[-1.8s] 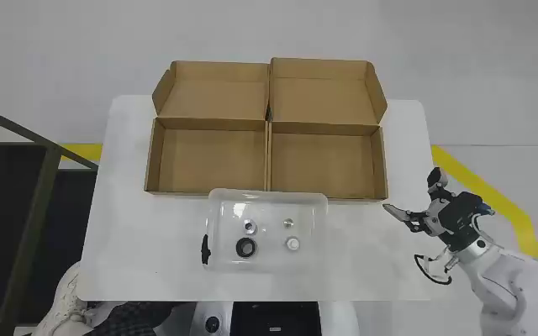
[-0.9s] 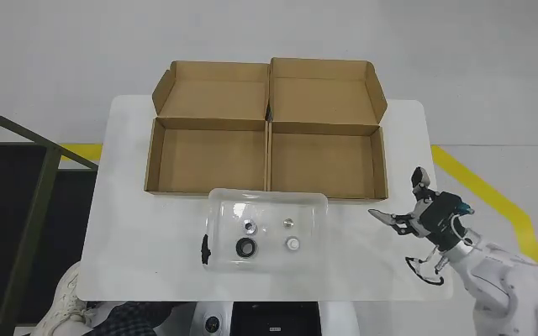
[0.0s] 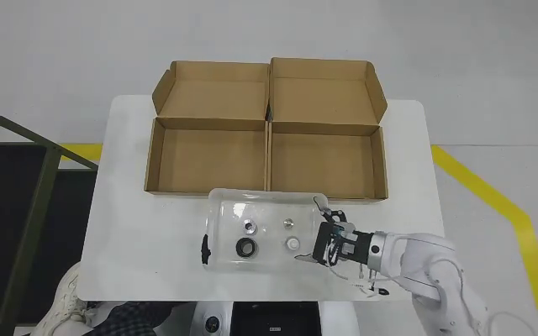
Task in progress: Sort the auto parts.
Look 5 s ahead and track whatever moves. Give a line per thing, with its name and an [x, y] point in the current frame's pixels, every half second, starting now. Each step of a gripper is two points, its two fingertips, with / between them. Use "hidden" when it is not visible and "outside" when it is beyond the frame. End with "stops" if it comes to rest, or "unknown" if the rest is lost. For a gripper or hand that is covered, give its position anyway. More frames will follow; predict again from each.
small white bottle: [293, 244] [293, 244] [293, 244] [293, 242] [296, 232] [304, 211] [311, 190] [315, 176] [300, 161] [290, 158] [285, 159]
robot's right gripper: [296, 261]/[312, 201] [290, 262]/[301, 208] [287, 253]/[292, 227] [285, 252]/[287, 233] [285, 252]/[287, 231] [288, 224]/[292, 202] [308, 198]/[314, 174] [312, 187]/[319, 165] [292, 165]/[302, 148] [276, 160]/[286, 146] [275, 162]/[284, 149]

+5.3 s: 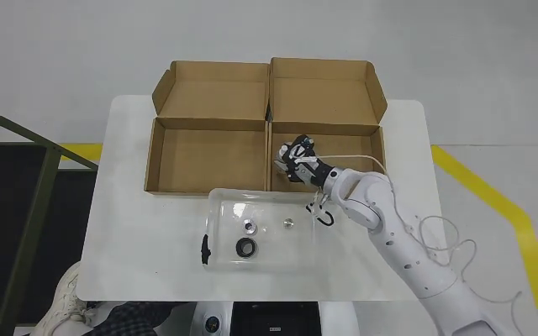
small metal part with yellowish end: [288, 223] [288, 223] [288, 223] [288, 223] [288, 223] [288, 223] hidden hidden hidden [274, 222] [277, 202]
robot's right gripper: [274, 162]/[285, 149] [267, 177]/[298, 138] [274, 186]/[303, 137] [278, 226]/[303, 168] [277, 253]/[295, 195] [277, 259]/[291, 203] [279, 239]/[288, 211] [283, 230]/[288, 216] [279, 228]/[281, 221] [265, 233]/[267, 225] [274, 207]/[277, 197]

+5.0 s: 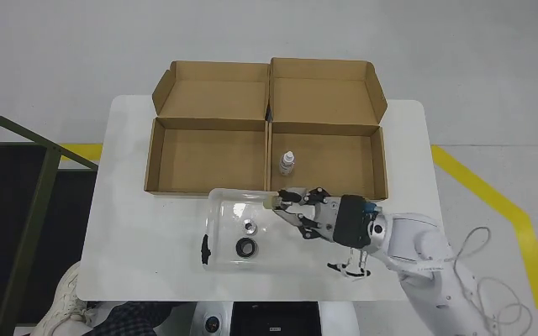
small metal part with yellowish end: [277, 202] [308, 180] [319, 168] [313, 168] [314, 167] hidden hidden hidden hidden hidden [318, 192]
robot's right gripper: [274, 207]/[277, 197] [307, 184]/[311, 174] [318, 171]/[321, 161] [304, 168]/[309, 162] [306, 162]/[310, 157] [301, 164]/[305, 159] [298, 168]/[309, 155] [293, 176]/[319, 146] [288, 201]/[320, 152] [271, 243]/[294, 182] [260, 257]/[275, 198]

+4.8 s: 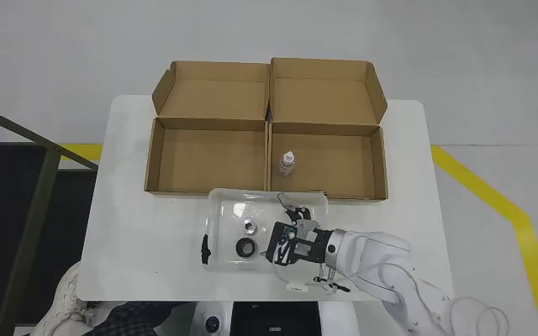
silver metal cylinder: [250, 227] [250, 227] [250, 227] [250, 227] hidden hidden hidden [257, 198] [286, 175] [296, 169] [277, 162]
robot's right gripper: [262, 257]/[279, 197] [257, 255]/[267, 202] [259, 240]/[264, 211] [257, 236]/[261, 209] [247, 239]/[250, 211] [244, 232]/[246, 218] [242, 230]/[243, 213] [250, 207]/[255, 188] [278, 183]/[285, 162] [289, 178]/[297, 156] [286, 180]/[294, 158]

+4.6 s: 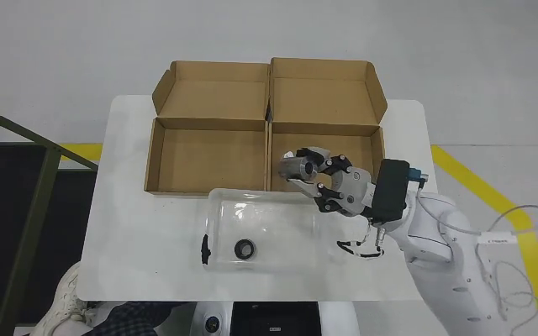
silver metal cylinder: [297, 169] [272, 160] [246, 151] [240, 149] [237, 150] hidden hidden hidden hidden hidden hidden
robot's right gripper: [289, 178]/[297, 156] [276, 181]/[284, 160] [235, 157]/[242, 141] [228, 157]/[235, 142] [228, 157]/[235, 142] [230, 160]/[238, 146] [229, 168]/[236, 155] [234, 173]/[241, 161] [236, 177]/[242, 165] [231, 181]/[242, 162] [218, 175]/[230, 149]

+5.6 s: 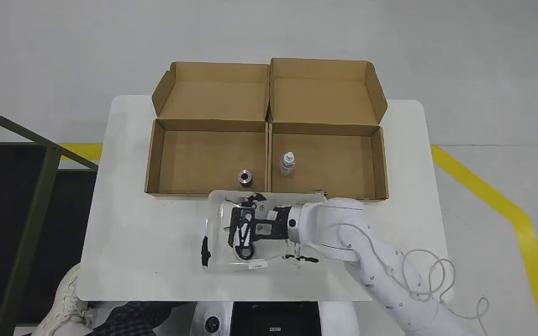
large black cylindrical part: [245, 250] [245, 250] [245, 250] [245, 250] [242, 247] [236, 239] [243, 223] [255, 205] [274, 186] [292, 169] [291, 164]
robot's right gripper: [226, 231]/[230, 197] [249, 257]/[253, 216] [256, 266]/[260, 224] [245, 265]/[245, 226] [237, 263]/[236, 232] [231, 254]/[231, 229] [232, 247]/[233, 219] [245, 224]/[248, 193] [266, 202]/[274, 169] [282, 186]/[294, 152] [281, 180]/[294, 146]

